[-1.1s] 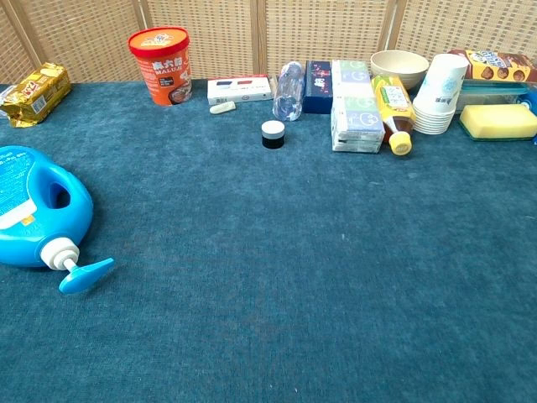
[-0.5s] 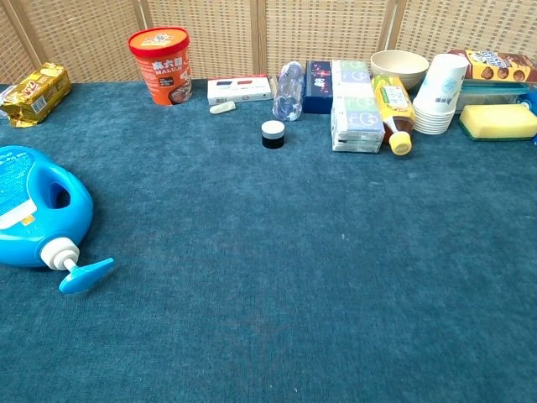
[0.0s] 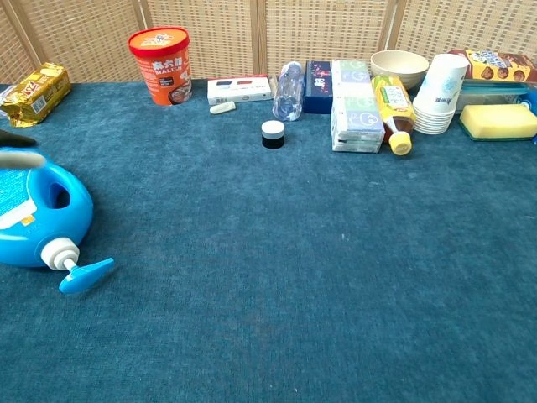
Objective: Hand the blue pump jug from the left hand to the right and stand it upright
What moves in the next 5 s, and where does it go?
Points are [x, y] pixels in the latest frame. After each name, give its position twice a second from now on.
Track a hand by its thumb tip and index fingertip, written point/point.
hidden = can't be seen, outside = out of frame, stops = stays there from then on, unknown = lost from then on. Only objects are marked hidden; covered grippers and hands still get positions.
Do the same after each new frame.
blue pump jug: [36, 212] [36, 212] [35, 212] [36, 204] [40, 168] [59, 102] [156, 95] [275, 74] [342, 82] [388, 94] [413, 104]
left robot hand: [0, 225]/[44, 160] [17, 268]/[113, 206] [42, 277]/[115, 229] [52, 260]/[77, 231] [52, 213]/[78, 170] [43, 128]/[81, 76] [155, 80]/[193, 36] [305, 4]/[319, 0] [399, 4]/[397, 0] [472, 13]/[457, 0] [506, 36]/[486, 0]
right robot hand: outside outside outside outside outside outside outside outside [513, 65]/[502, 42] [492, 79]/[479, 48] [487, 74]/[474, 41]

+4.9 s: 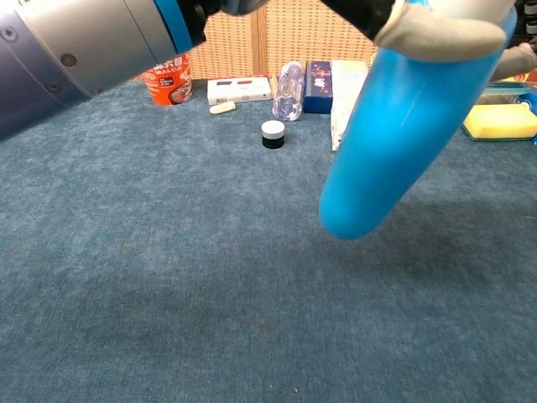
blue pump jug: [413, 105] [414, 98] [426, 94] [428, 88] [432, 88] [436, 87] [449, 88] [443, 89] [438, 95] [448, 96] [473, 88]
left robot hand: [504, 38]/[485, 0] [519, 25]/[500, 0] [535, 16]/[522, 0] [535, 7]/[529, 0] [535, 5]/[527, 0] [535, 8]/[523, 0] [531, 27]/[511, 0] [507, 35]/[494, 0] [427, 61]/[446, 0] [409, 49]/[420, 0] outside
right robot hand: [487, 76]/[474, 42] [488, 65]/[474, 35] outside outside outside outside outside [491, 47]/[478, 17] [491, 55]/[478, 21] [501, 58]/[487, 20] [514, 57]/[499, 18]

